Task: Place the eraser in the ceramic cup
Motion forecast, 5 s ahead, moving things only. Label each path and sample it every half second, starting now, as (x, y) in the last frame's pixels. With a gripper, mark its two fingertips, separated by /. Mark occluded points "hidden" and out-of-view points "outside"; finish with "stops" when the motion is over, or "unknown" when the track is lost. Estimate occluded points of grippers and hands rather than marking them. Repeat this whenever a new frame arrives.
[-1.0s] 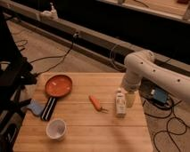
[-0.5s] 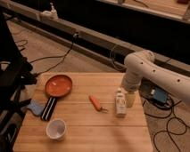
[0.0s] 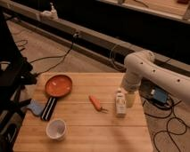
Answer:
robot's right gripper: (128, 107)/(122, 89) (128, 107)/(122, 89) (128, 107)/(122, 89) (118, 99)/(110, 82) (94, 97)/(80, 82) (95, 99)/(81, 85) (91, 107)/(77, 94) (79, 105)/(65, 94) (74, 103)/(59, 92) (73, 105)/(58, 94) (68, 103)/(52, 93)

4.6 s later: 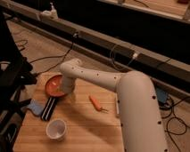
black and white striped eraser: (49, 109) (49, 109) (49, 109) (49, 109) (50, 109) (54, 105) (59, 100) (60, 98) (60, 100) (57, 109) (54, 119)
robot's right gripper: (72, 104)/(56, 94) (67, 102)/(50, 93) (60, 104)/(42, 97) (58, 107)/(42, 102) (55, 105)/(52, 103) (59, 100)/(58, 99) (67, 93)/(66, 93) (66, 92)/(65, 91) (66, 93)/(65, 92) (63, 102)/(62, 101) (61, 112)/(59, 111)

